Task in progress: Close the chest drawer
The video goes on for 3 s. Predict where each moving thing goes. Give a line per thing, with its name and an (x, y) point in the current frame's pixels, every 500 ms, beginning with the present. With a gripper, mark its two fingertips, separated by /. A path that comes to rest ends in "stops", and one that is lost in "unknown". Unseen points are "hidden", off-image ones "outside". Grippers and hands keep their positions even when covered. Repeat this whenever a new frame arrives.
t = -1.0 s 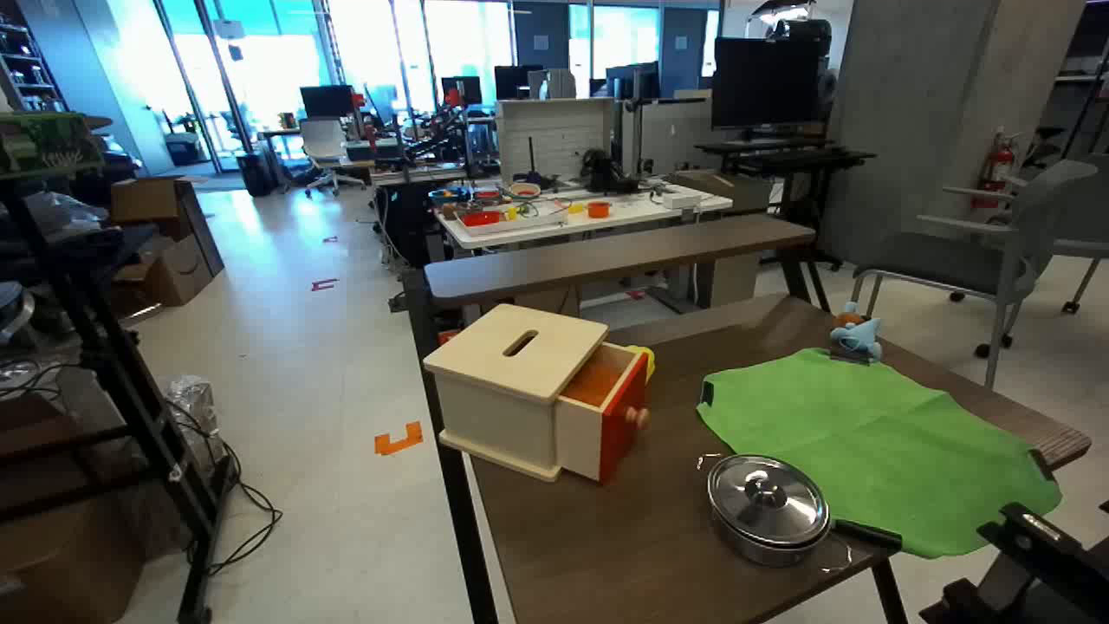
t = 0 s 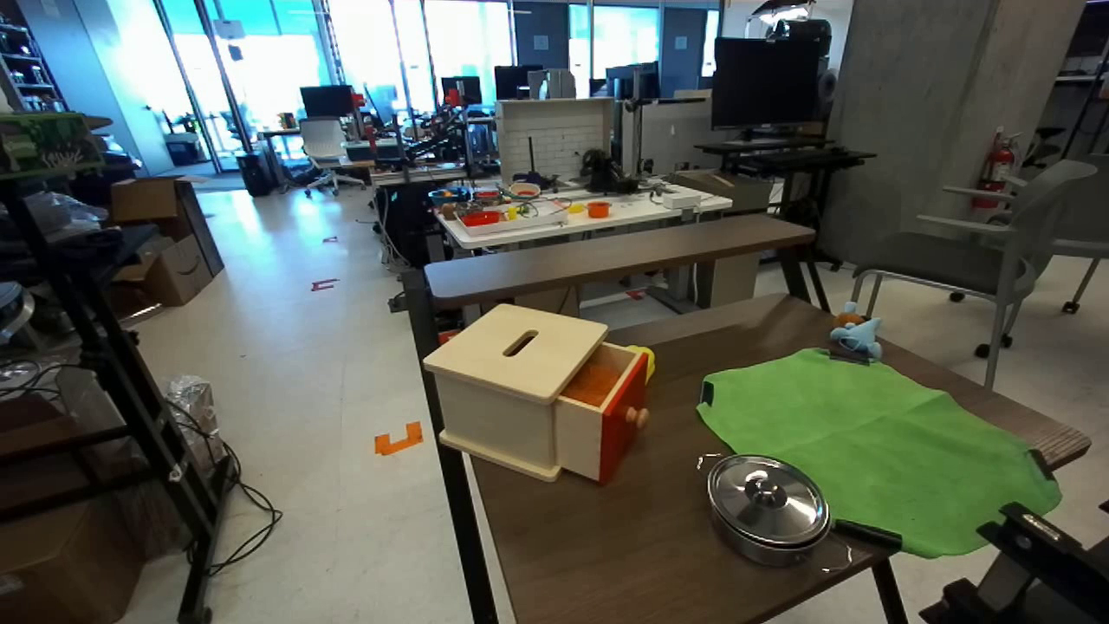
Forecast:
wooden drawer with red front: (593, 407) (593, 407) (593, 407) (592, 407) (589, 406) (559, 398) (548, 395)
gripper: outside (991, 304)/(998, 356) (825, 381)/(812, 437) (708, 391)/(687, 444) (648, 387)/(621, 437) (616, 388)/(587, 436) (604, 383)/(573, 430)

